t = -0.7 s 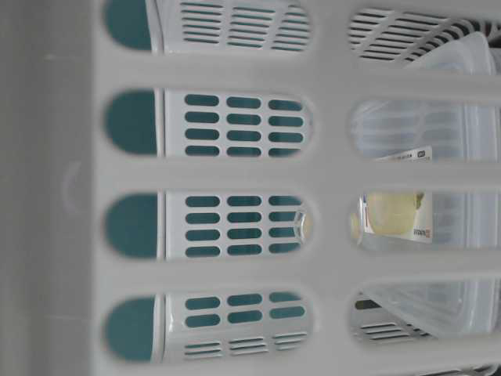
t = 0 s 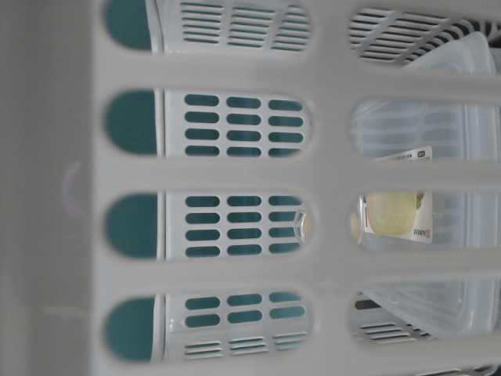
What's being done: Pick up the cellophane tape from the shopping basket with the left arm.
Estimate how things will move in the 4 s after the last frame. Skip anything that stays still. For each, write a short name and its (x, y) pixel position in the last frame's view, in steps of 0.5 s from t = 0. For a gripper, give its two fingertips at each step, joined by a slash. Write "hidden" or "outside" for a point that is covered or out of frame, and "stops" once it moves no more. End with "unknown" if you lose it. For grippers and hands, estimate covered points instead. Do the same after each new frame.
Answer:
yellowish cellophane tape roll: (391, 206) (391, 206) (391, 206) (391, 206) (393, 209) (270, 196) (102, 175) hidden hidden
black robot gripper: outside (196, 239)/(193, 225) (277, 222)/(268, 209) (392, 201)/(377, 189) (425, 204)/(412, 193) (295, 191)/(285, 184) (124, 172)/(116, 169) outside outside

